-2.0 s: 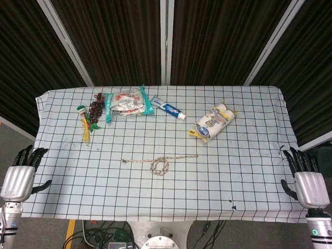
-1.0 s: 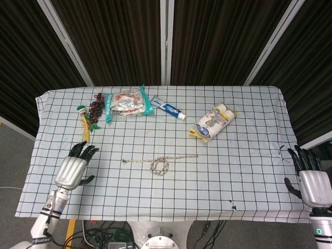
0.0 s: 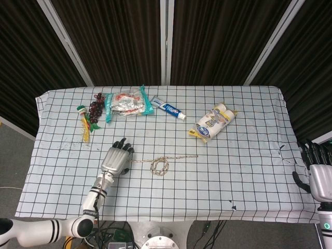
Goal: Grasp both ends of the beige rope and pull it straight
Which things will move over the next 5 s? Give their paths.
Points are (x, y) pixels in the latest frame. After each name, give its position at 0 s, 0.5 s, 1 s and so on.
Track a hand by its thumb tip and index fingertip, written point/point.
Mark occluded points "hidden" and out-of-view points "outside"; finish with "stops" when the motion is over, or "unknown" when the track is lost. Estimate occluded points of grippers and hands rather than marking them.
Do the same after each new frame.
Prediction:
left robot hand: (128, 169)/(132, 153) (129, 165)/(132, 156) (129, 163)/(131, 158) (129, 162)/(130, 160) (129, 162)/(130, 159) (129, 162)/(130, 159) (128, 161)/(129, 159) (125, 161)/(126, 159) (124, 161)/(125, 158) (124, 159)/(124, 157) (123, 157)/(124, 155)
right robot hand: (294, 172)/(299, 142) (294, 173)/(299, 143) (293, 173)/(299, 143) (293, 173)/(299, 143) (294, 173)/(299, 143) (291, 173)/(297, 143) (270, 171)/(270, 142) (234, 166)/(226, 141) (204, 164)/(195, 144) (195, 162)/(186, 146) (191, 161)/(183, 147)

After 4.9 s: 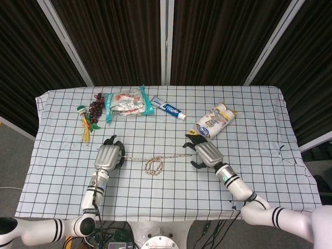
beige rope: (154, 162) (154, 162) (154, 162) (154, 162) (154, 162) (154, 162) (153, 162) (153, 162) (153, 161) (156, 161) (163, 161)
left robot hand: (123, 158)/(123, 155) (124, 157)/(125, 154) (124, 156)/(124, 154) (123, 156)/(124, 154) (123, 156)/(123, 154) (123, 156)/(123, 154) (122, 156)/(123, 154) (121, 155)/(121, 153) (116, 154)/(116, 152) (109, 155)/(110, 152) (103, 158)/(104, 155)
right robot hand: (191, 162)/(183, 147) (189, 160)/(183, 147) (188, 160)/(182, 150) (187, 159)/(182, 151) (188, 158)/(184, 153) (188, 158)/(186, 154) (189, 158)/(187, 155) (190, 158)/(189, 155) (195, 158)/(193, 156) (209, 161)/(208, 159) (232, 166)/(232, 163)

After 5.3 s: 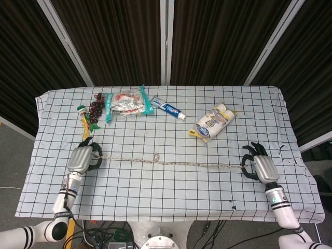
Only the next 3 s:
beige rope: (167, 162) (170, 165) (172, 165) stops
left robot hand: (100, 158)/(101, 156) (96, 158)/(96, 156) (93, 157)/(93, 154) stops
right robot hand: (243, 168)/(243, 165) (250, 171)/(250, 169) (256, 173)/(256, 170) (256, 175)/(255, 172) (256, 176)/(255, 172) (256, 176)/(255, 161) (262, 172)/(266, 147)

